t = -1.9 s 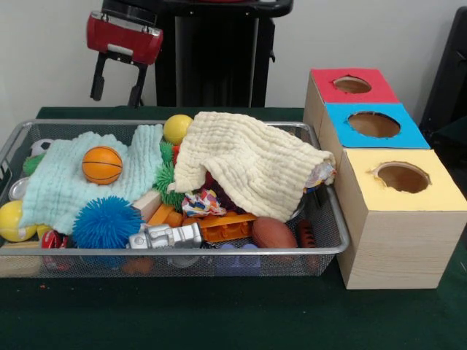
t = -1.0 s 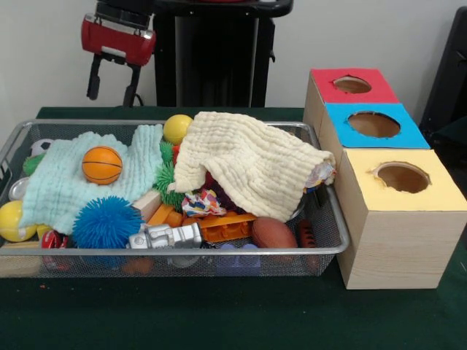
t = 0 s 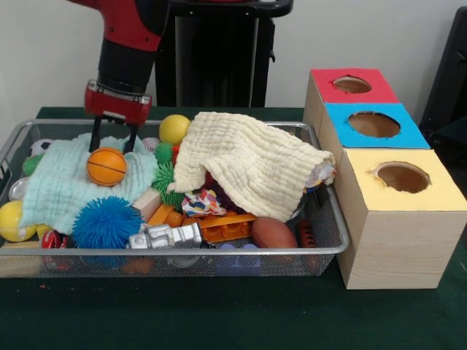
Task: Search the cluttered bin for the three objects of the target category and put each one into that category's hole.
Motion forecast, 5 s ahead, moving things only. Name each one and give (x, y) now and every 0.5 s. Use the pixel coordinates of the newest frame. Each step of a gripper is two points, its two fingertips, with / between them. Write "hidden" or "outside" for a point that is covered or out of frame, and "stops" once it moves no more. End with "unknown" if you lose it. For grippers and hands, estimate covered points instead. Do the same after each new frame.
light blue cloth: (88, 179) (83, 181) (79, 180) (81, 181) (85, 181) (100, 180) (111, 177) (118, 175) (128, 177) (183, 160) (204, 157)
small orange basketball: (107, 166) (100, 167) (97, 165) (102, 166) (109, 168) (127, 178) (158, 201) (172, 211) (172, 211) stops
cream cloth: (250, 162) (250, 162) (250, 162) (250, 162) (250, 162) (252, 163) (252, 163) (253, 163) (256, 163) (265, 162) (274, 158)
gripper: (119, 158)/(95, 153) (105, 172)/(86, 168) (86, 170)/(86, 170) (94, 168)/(94, 168) (107, 170)/(107, 170) (144, 164)/(144, 164) (163, 148)/(163, 148) (165, 149)/(165, 149) (190, 162)/(190, 162) (236, 157)/(236, 157) (258, 153)/(258, 153)

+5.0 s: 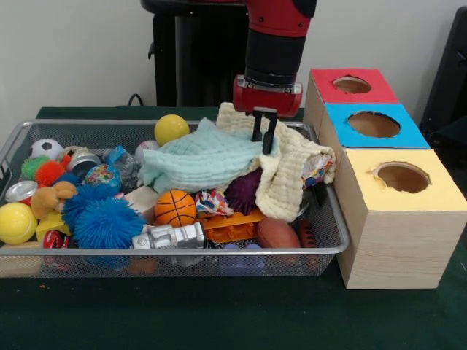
light blue cloth: (204, 157) (192, 160) stops
gripper: (258, 153)/(258, 153) (246, 156)/(239, 155) (245, 157)/(220, 153) (240, 129)/(214, 124) (213, 114)/(186, 107) (149, 112)/(123, 104) (126, 119)/(102, 112) (131, 132)/(109, 126) (129, 152)/(107, 147) (108, 167)/(85, 162) (104, 171)/(81, 166)

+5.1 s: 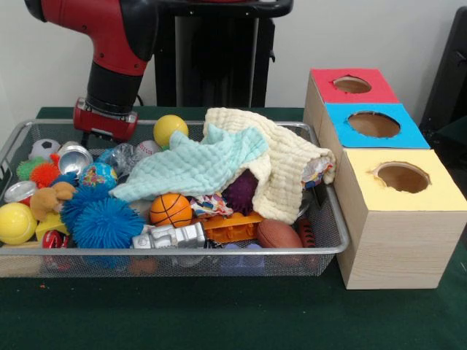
crushed clear plastic bottle: (119, 161) (122, 163) (126, 164) stops
crushed gold and silver can: (74, 158) (77, 159) (84, 157) stops
gripper: (104, 171)/(81, 166) (108, 165)/(85, 161) (120, 150)/(97, 145) (122, 147)/(99, 142) (126, 151)/(102, 146) (127, 151)/(104, 147) (138, 151)/(115, 148) (147, 162)/(124, 161) (159, 185)/(137, 186) (155, 197)/(136, 197) (154, 195)/(140, 196)

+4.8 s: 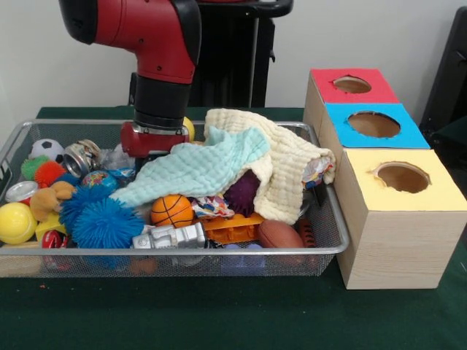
crushed clear plastic bottle: (127, 171) (127, 163) (128, 149) (123, 134) (119, 106) (120, 74) (153, 53) (190, 34) (245, 27) (310, 30) (361, 28)
yellow ball: (178, 132) (178, 133) hidden (163, 153) (156, 155) stops
gripper: (154, 196)/(140, 197) (153, 188)/(139, 188) (155, 162)/(154, 162) (151, 147)/(150, 147) (142, 127)/(141, 127) (139, 89)/(138, 89) (159, 66)/(158, 66) (196, 35)/(195, 35) (252, 21)/(251, 21) (326, 20)/(325, 20) (385, 9)/(384, 10)

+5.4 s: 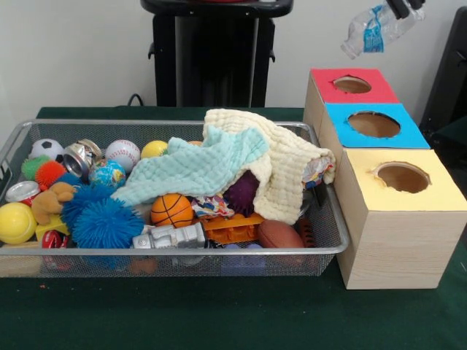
crushed clear plastic bottle: (382, 28) (407, 39) (420, 48) (413, 58) (406, 68) (403, 73) (407, 79) (409, 85) (407, 88) (402, 90) (399, 95)
gripper: (412, 12)/(411, 12) (438, 25)/(438, 26) (449, 33)/(449, 34) (438, 45)/(438, 45) (429, 54)/(429, 55) (427, 61)/(426, 61) (431, 66)/(431, 66) (434, 73)/(433, 73) (431, 75)/(430, 75) (426, 78)/(426, 78) (422, 83)/(421, 83)

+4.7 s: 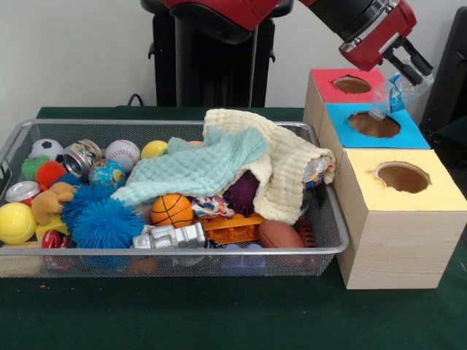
crushed clear plastic bottle: (400, 92) (398, 98) (399, 103) (399, 103) (398, 103) hidden hidden hidden hidden hidden hidden
gripper: (424, 79)/(423, 80) (423, 86)/(422, 86) (423, 94)/(423, 95) (423, 94)/(423, 95) (422, 94)/(421, 96) (425, 87)/(405, 108) (425, 87)/(404, 108) (418, 91)/(396, 111) (386, 105)/(363, 122) (362, 111)/(338, 126) (337, 120)/(313, 133)

